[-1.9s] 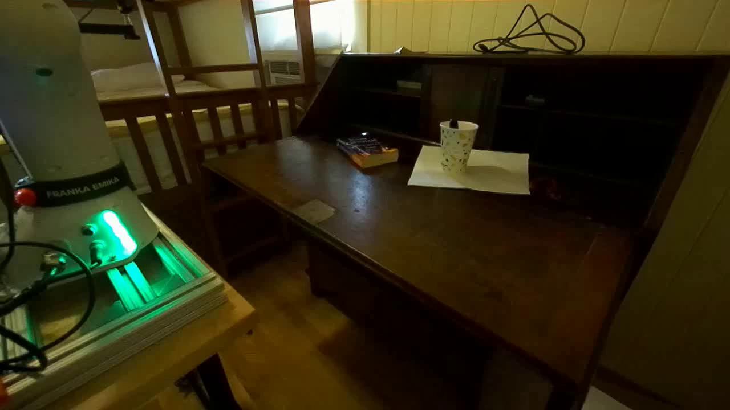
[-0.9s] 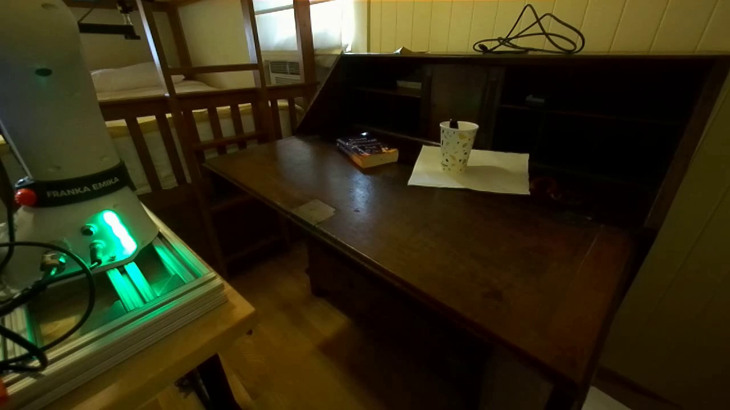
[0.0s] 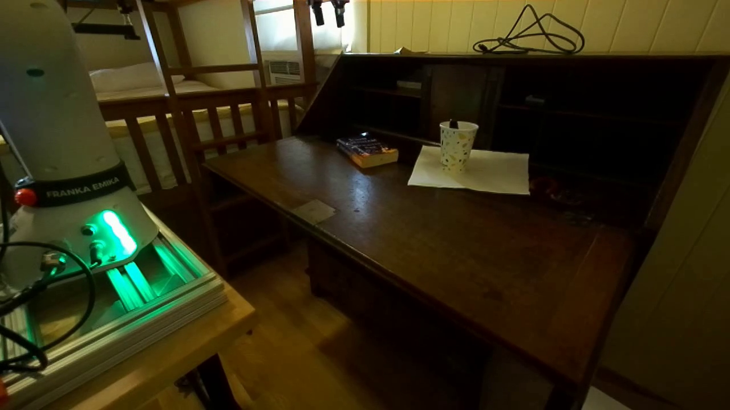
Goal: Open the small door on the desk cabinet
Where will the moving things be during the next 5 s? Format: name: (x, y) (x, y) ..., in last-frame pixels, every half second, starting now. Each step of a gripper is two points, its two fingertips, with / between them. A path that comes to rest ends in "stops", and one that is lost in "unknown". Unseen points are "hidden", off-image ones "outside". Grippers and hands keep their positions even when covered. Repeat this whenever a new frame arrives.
gripper: (343, 26)/(324, 26) (383, 54)/(368, 55) (384, 57)/(370, 58) (406, 66)/(396, 65) (406, 70)/(397, 77) (397, 103)/(394, 110) (402, 98)/(398, 103) (432, 95)/(423, 97) (451, 95)/(435, 98) (446, 99)/(429, 104) (448, 98)/(431, 102)

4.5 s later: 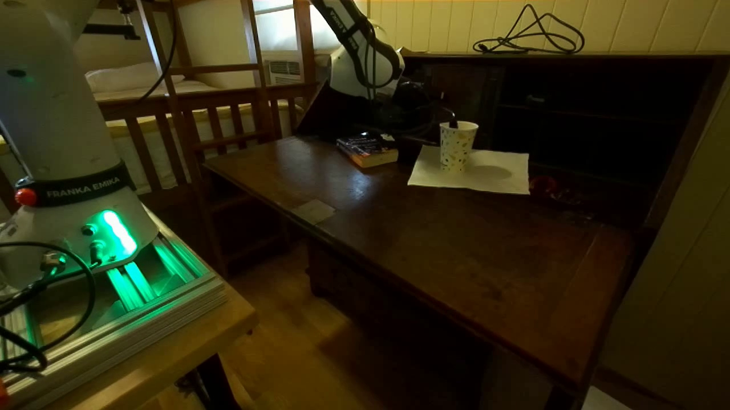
gripper: (446, 99)/(429, 104) (448, 98)/(431, 102) (442, 102)/(426, 106) (426, 103)/(412, 106) (427, 104)/(416, 106) (420, 105)/(412, 106) (432, 115)/(424, 109) (431, 99)/(419, 93) (421, 92)/(408, 85) (431, 113)/(423, 106) (434, 112)/(425, 105)

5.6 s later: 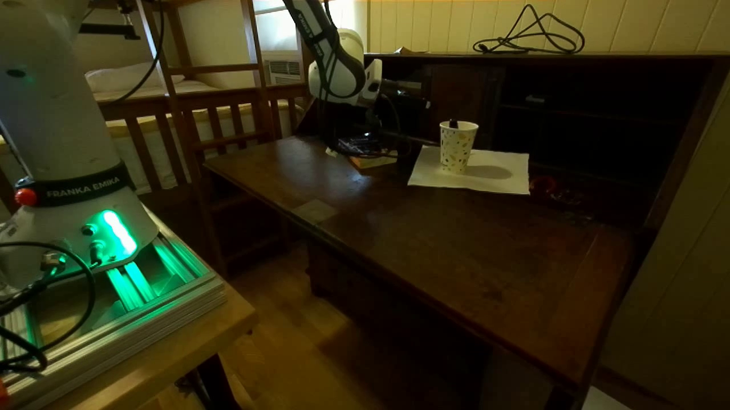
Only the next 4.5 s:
gripper: (436, 106)/(426, 100) (436, 104)/(426, 99) (438, 104)/(428, 98) (439, 103)/(429, 98) (442, 102)/(432, 96) (444, 104)/(434, 97) (438, 114)/(432, 108) (418, 119)/(426, 113) (396, 125)/(398, 117) (381, 119)/(372, 112)

